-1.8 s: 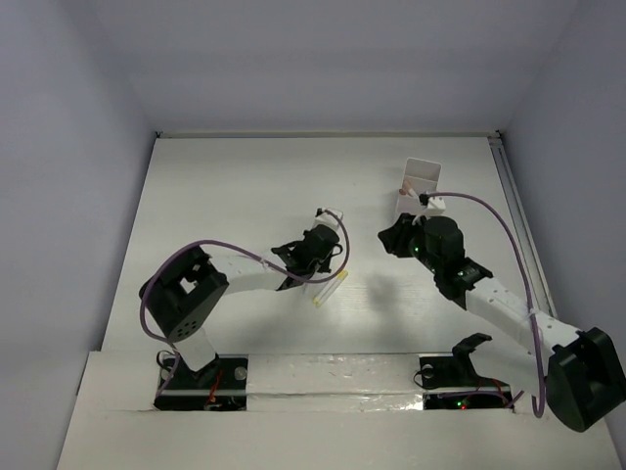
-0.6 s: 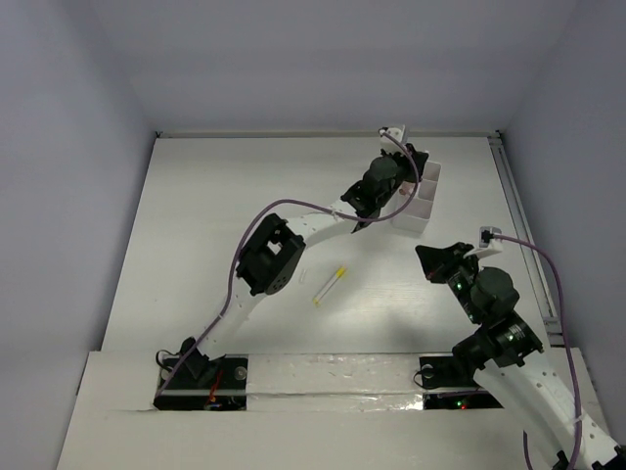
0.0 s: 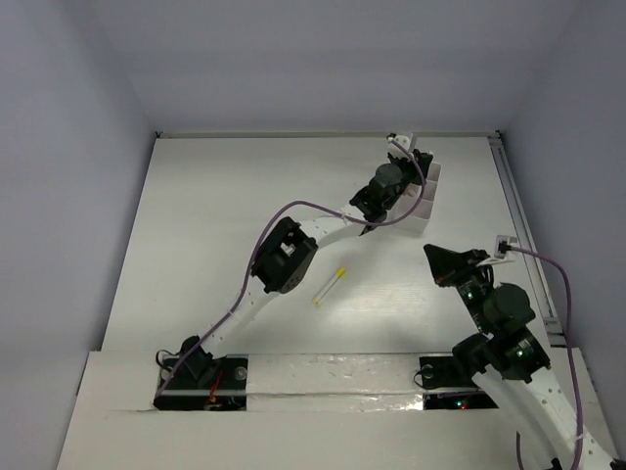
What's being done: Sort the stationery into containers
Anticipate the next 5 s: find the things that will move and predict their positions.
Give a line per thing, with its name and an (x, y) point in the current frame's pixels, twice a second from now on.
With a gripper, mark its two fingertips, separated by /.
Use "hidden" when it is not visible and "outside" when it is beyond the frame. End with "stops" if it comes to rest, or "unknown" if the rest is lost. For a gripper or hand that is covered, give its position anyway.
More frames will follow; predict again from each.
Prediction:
white marker: (416, 181) (420, 188) (424, 194) stops
pale yellow highlighter: (332, 289) (332, 289) (332, 289) (332, 289) (332, 289) (332, 289) (332, 289) (332, 289) (336, 289) (347, 290) (356, 290)
robot's left gripper: (427, 153)/(431, 154) (422, 154)/(427, 155) (405, 161)/(427, 166) (382, 133)/(393, 136) (324, 220)/(327, 220) (305, 249)/(308, 249) (310, 252)/(313, 252) (313, 253)/(316, 253) (314, 254)/(317, 254) (314, 254)/(318, 255) (307, 256)/(316, 256)
robot's right gripper: (425, 244)/(425, 244) (443, 238)/(443, 238) (432, 240)/(433, 239) (394, 253)/(394, 253) (347, 280)/(360, 279) (335, 274)/(345, 273) (343, 280)/(349, 279) (341, 277)/(350, 277) (335, 275)/(343, 275) (344, 275)/(354, 274) (351, 272)/(351, 272)

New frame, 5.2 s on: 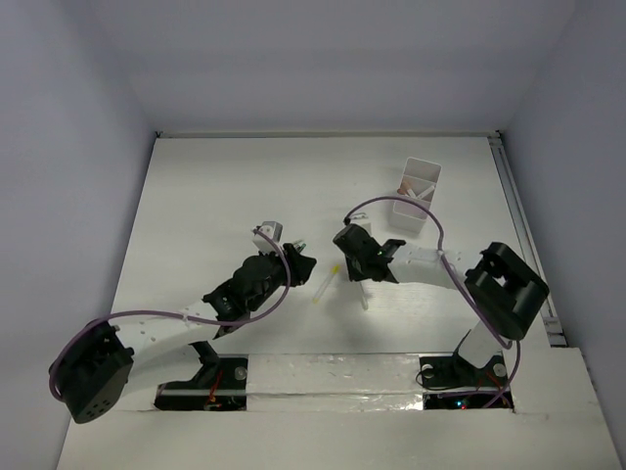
pale yellow highlighter: (361, 289) hidden hidden hidden (413, 183) stops
bright yellow highlighter: (326, 284) (326, 284) (326, 284) (326, 284) (326, 284) (326, 284) (326, 284) (326, 285) (351, 247) (399, 177) (423, 176)
robot's left gripper: (304, 257)/(314, 258) (310, 265)/(317, 266) (313, 263)/(321, 264) (314, 265)/(323, 266) (317, 265)/(327, 267) (327, 262)/(333, 263) (326, 270)/(336, 274) (332, 269)/(336, 270) (360, 242)/(364, 243) (402, 162)/(407, 163) (429, 156)/(433, 157)
robot's right gripper: (357, 269)/(357, 269) (390, 178)/(390, 178) (427, 147)/(427, 147) (422, 152)/(422, 152) (413, 161)/(434, 164) (430, 167)/(430, 167) (396, 219)/(411, 223) (398, 221)/(412, 224) (419, 226)/(419, 226) (427, 251)/(427, 251) (423, 256)/(423, 256)

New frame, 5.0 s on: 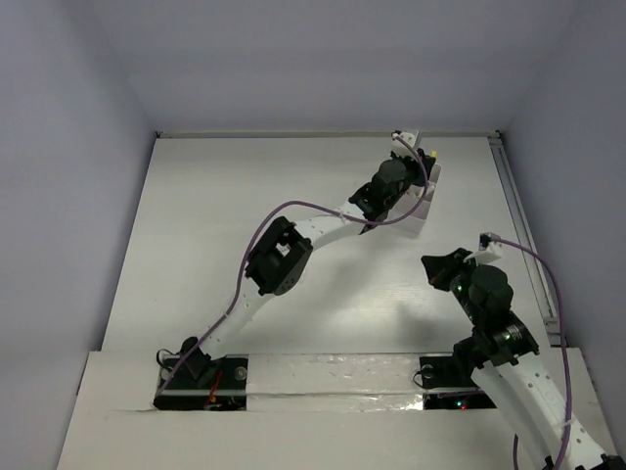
bright yellow highlighter: (423, 176) (426, 171) (424, 175) (412, 210) (371, 289) (327, 306) (290, 321) (277, 323) (277, 316) (311, 270) (401, 189)
robot's left gripper: (429, 156)/(433, 157) (432, 149)/(436, 150) (428, 155)/(431, 156) (420, 164)/(429, 168) (417, 162)/(427, 166) (378, 123)/(397, 129) (280, 172)/(297, 170) (248, 187)/(266, 183) (249, 190)/(267, 186) (246, 199)/(263, 195) (289, 233)/(303, 233)
robot's right gripper: (423, 256)/(423, 256) (419, 258)/(419, 258) (417, 256)/(417, 256) (416, 257)/(416, 257) (411, 261)/(411, 261) (355, 282)/(375, 280) (285, 310)/(305, 296) (269, 305)/(271, 304) (272, 303)/(272, 303) (294, 273)/(294, 273) (402, 174)/(402, 174)

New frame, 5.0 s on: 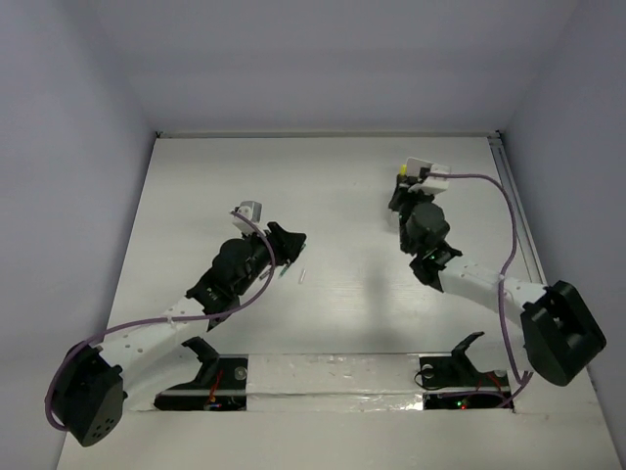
bright yellow highlighter: (401, 189) (432, 167) hidden (410, 194) stops
robot's left gripper: (289, 233)/(303, 233) (293, 230)/(307, 232) (293, 231)/(307, 233) (293, 232)/(307, 234) (305, 243)/(307, 243) (281, 244)/(283, 244) (261, 231)/(264, 231) (257, 229)/(260, 229) (250, 229)/(253, 229) stops
robot's right gripper: (403, 174)/(403, 174) (439, 153)/(439, 153) (430, 160)/(430, 160) (421, 157)/(441, 163) (399, 165)/(399, 165) (318, 234)/(320, 233) (292, 259)/(298, 246) (288, 272)/(292, 258) (285, 261)/(285, 261) (261, 261)/(265, 245) (266, 254)/(268, 242)

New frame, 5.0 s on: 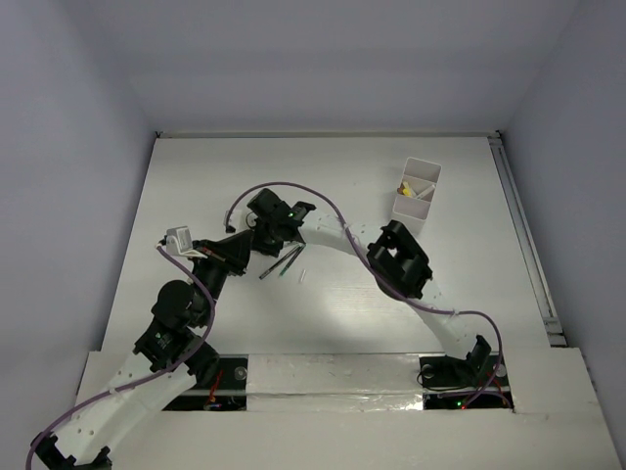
clear pen: (279, 248) hidden hidden (396, 184) hidden hidden hidden (419, 200) stops
green pen: (292, 260) (294, 265) (298, 271) stops
robot's left gripper: (249, 229)/(252, 229) (248, 229)/(251, 229) (270, 237)/(274, 237) (274, 254)/(285, 253) (275, 249)/(288, 248) (277, 250)/(290, 250) (282, 251)/(294, 252) (283, 251)/(295, 252) (290, 248)/(298, 249) (292, 244)/(296, 245) (288, 240)/(292, 240)
robot's right gripper: (266, 252)/(268, 242) (284, 218)/(284, 218) (324, 182)/(324, 182) (404, 171)/(404, 171) (432, 169)/(432, 169) (426, 175)/(426, 175) (423, 177)/(431, 179) (427, 163)/(441, 168) (412, 170)/(426, 174) (426, 170)/(440, 175) (423, 192)/(430, 194)

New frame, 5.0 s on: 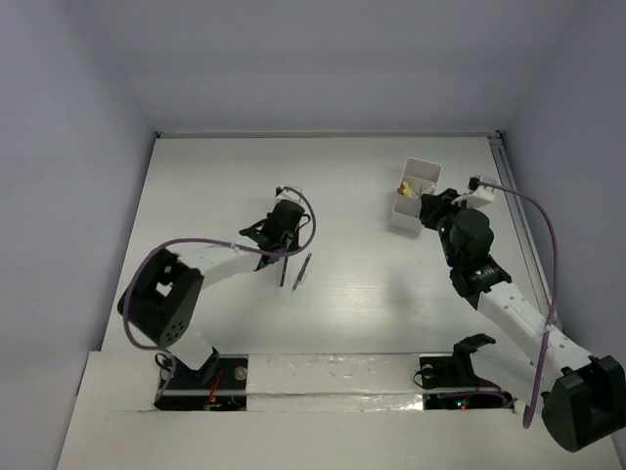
clear pen: (419, 200) (419, 200) (419, 200) (419, 200) (419, 200) (419, 200) (419, 200) hidden (399, 211) (399, 211) hidden
dark gray pen: (286, 260) (342, 208) (391, 190) (414, 174) (419, 182) (415, 187) (412, 197) (405, 204) stops
robot's left gripper: (289, 237)/(293, 237) (344, 176)/(348, 176) (410, 155)/(413, 156) (415, 147)/(419, 147) (419, 157)/(423, 158) (414, 162)/(418, 162) (405, 173)/(414, 174) (399, 152)/(420, 155) (348, 179)/(352, 179) (284, 214)/(287, 214) (227, 232)/(229, 231)
robot's right gripper: (425, 193)/(428, 194) (430, 213)/(430, 213) (434, 226)/(434, 226) (434, 227)/(434, 227) (433, 228)/(433, 228) (433, 229)/(433, 229) (430, 231)/(430, 231) (424, 232)/(424, 232) (380, 247)/(380, 247) (313, 250)/(322, 241) (292, 260)/(299, 242)

